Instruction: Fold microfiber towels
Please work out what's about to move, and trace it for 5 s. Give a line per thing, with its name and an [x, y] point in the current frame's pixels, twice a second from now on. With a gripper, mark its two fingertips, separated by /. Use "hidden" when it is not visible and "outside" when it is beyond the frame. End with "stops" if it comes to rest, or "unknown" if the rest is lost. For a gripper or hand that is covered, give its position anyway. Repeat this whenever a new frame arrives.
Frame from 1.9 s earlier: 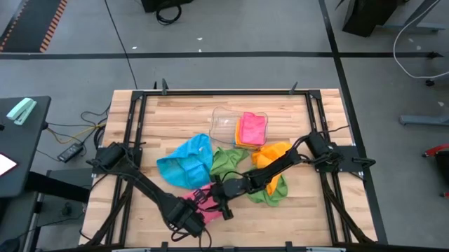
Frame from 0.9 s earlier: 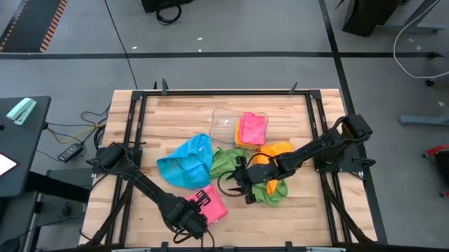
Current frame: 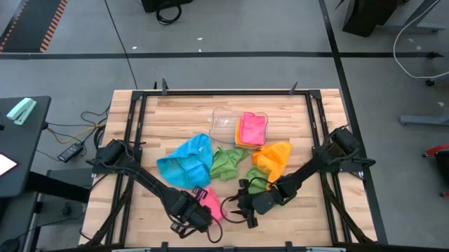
pink microfiber towel: [206, 206] [213, 210] [220, 214] [229, 213] stops
robot's left gripper: [195, 211]/[194, 212] [202, 217]/[202, 218] [209, 219]/[209, 220] [221, 216]/[221, 217] [224, 215]/[224, 216] [224, 213]/[224, 214] [225, 212]/[225, 212] [225, 212]/[225, 213] [219, 218]/[218, 229] [223, 209]/[225, 225] [219, 212]/[219, 224]
robot's right gripper: [231, 212]/[229, 201] [229, 219]/[228, 208] [232, 220]/[230, 209] [242, 222]/[239, 210] [246, 226]/[244, 212] [239, 227]/[238, 209] [233, 228]/[233, 209] [233, 220]/[233, 211] [233, 216]/[233, 216] stops

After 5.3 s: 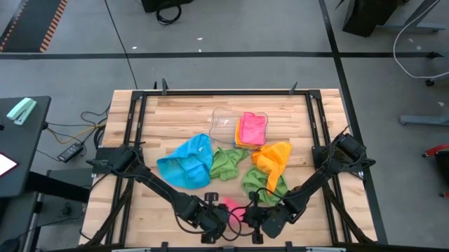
pink microfiber towel: [229, 212] [237, 214] [247, 213] [248, 213] [250, 213] [252, 214] [254, 215] stops
robot's left gripper: [219, 217]/[219, 221] [227, 220]/[227, 221] [232, 213]/[232, 214] [237, 206]/[236, 208] [242, 201]/[241, 204] [244, 202]/[243, 204] [245, 200]/[245, 203] [246, 198]/[245, 202] [245, 196]/[241, 207] [243, 213]/[237, 221] [247, 211]/[239, 220]
robot's right gripper: [237, 220]/[237, 219] [245, 222]/[245, 221] [251, 221]/[251, 219] [253, 223]/[253, 222] [254, 223]/[254, 222] [260, 227]/[261, 218] [262, 219]/[264, 207] [256, 218]/[258, 207] [256, 222]/[258, 210] [256, 220]/[258, 208] [263, 217]/[264, 205]

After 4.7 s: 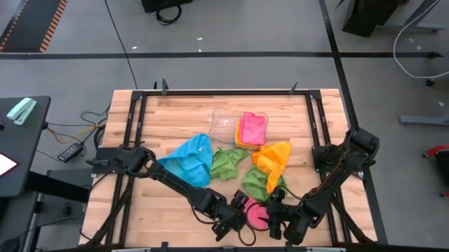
pink microfiber towel: [255, 214] [257, 214] [257, 214] [258, 214] [260, 215] [261, 213] [261, 211] [261, 211] [261, 210] [261, 205] [260, 194]
robot's left gripper: [244, 211]/[238, 219] [249, 208]/[241, 217] [249, 204]/[241, 213] [247, 203]/[242, 209] [246, 209]/[246, 211] [247, 208]/[247, 210] [249, 208]/[248, 210] [248, 210]/[248, 212] [253, 206]/[251, 217] [256, 198]/[254, 211] [245, 187]/[244, 197]
robot's right gripper: [259, 218]/[260, 206] [263, 221]/[264, 209] [260, 222]/[261, 209] [256, 231]/[256, 218] [255, 231]/[254, 219] [256, 225]/[256, 213] [256, 218]/[256, 206] [259, 213]/[259, 206] [258, 208]/[258, 207] [259, 203]/[259, 202] [265, 197]/[265, 195]

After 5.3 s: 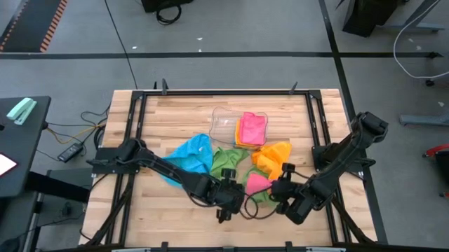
pink microfiber towel: [259, 185] [254, 152] [247, 131] [241, 127] [243, 126] [244, 124] [242, 122] [240, 118] [248, 114] [261, 116] [268, 119]
robot's left gripper: [237, 190]/[236, 199] [230, 191]/[228, 196] [232, 193]/[232, 194] [225, 212]/[225, 212] [211, 203]/[211, 204] [203, 198]/[202, 199] [197, 204]/[197, 205] stops
robot's right gripper: [269, 184]/[269, 183] [263, 151]/[263, 149] [251, 135]/[252, 134] [246, 135]/[247, 134] [246, 132]/[247, 132] [244, 129]/[245, 129] [243, 127]/[243, 127] [238, 122]/[239, 122] [248, 118]/[249, 118] [260, 122]/[261, 122] [267, 124]/[268, 124]

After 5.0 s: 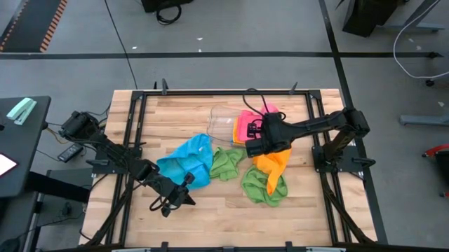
pink microfiber towel: [268, 119] [272, 117] [269, 117] [262, 120] [256, 124] [252, 126] stops
robot's left gripper: [195, 204]/[195, 204] [200, 198]/[200, 199] [204, 195]/[204, 196] stops
robot's right gripper: [267, 124]/[268, 124] [274, 120]/[275, 120] [275, 120]/[276, 120] [267, 123]/[268, 123] [256, 128]/[257, 128] [252, 130]/[253, 129] [247, 131]/[249, 130] [240, 131]/[250, 129] [242, 116]/[253, 114] [241, 124]/[251, 124] [240, 119]/[251, 117]

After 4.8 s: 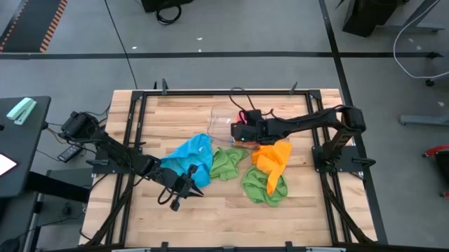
robot's left gripper: [204, 195]/[203, 196] [203, 194]/[202, 196] [205, 188]/[205, 189] [199, 190]/[199, 192] [198, 191]/[198, 192] [203, 176]/[203, 176] [205, 170]/[205, 171] [199, 172]/[199, 174] [180, 173]/[180, 176] [184, 155]/[185, 159] [192, 147]/[194, 157]
robot's right gripper: [240, 121]/[250, 120] [237, 128]/[247, 122] [227, 158]/[230, 146] [226, 171]/[229, 160] [226, 174]/[230, 162] [226, 172]/[229, 159] [221, 167]/[223, 155] stops

